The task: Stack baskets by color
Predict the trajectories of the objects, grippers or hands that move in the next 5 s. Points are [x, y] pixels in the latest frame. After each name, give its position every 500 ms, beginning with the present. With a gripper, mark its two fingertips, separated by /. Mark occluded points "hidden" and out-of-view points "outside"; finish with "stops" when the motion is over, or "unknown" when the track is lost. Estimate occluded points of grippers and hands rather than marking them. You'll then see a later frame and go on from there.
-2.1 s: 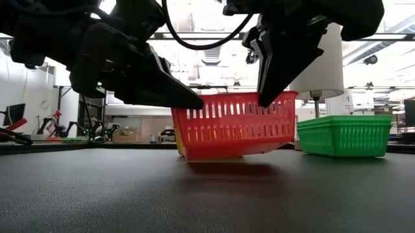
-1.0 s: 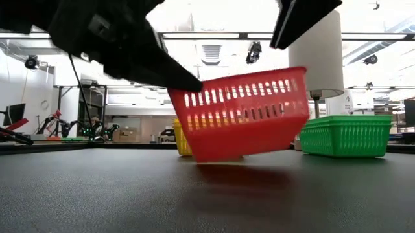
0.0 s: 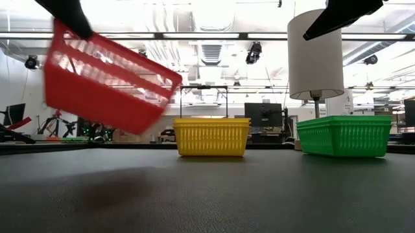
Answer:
red plastic basket: [108, 80] [5, 80] [56, 94] [109, 121] [96, 138] [88, 106] [42, 27] [0, 13] hidden hidden hidden
left gripper: [89, 36]/[85, 34] outside outside [90, 88]/[86, 86] [115, 118]/[110, 116] [115, 98]/[110, 95] [95, 24]/[91, 21] outside outside outside outside
right gripper: [306, 40]/[303, 36] [305, 40]/[303, 37] [306, 44]/[304, 40] [308, 48]/[305, 44] [310, 50]/[307, 46] [311, 51]/[308, 48] stops

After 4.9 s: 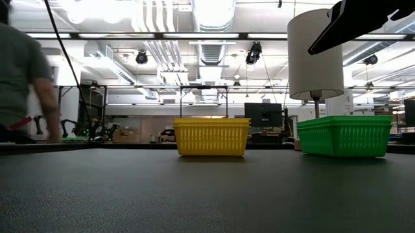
left gripper: outside outside outside [131, 12]/[127, 10] [109, 20]/[106, 17] [97, 28]/[93, 25] [98, 35]/[95, 32] [99, 42]/[97, 39] [101, 47]/[98, 44] stops
right gripper: [312, 54]/[309, 50] [298, 51]/[295, 47] [284, 47]/[282, 43] [285, 44]/[283, 40] [308, 41]/[307, 38] [324, 40]/[322, 37] [329, 43]/[328, 39] [334, 45]/[333, 41] stops

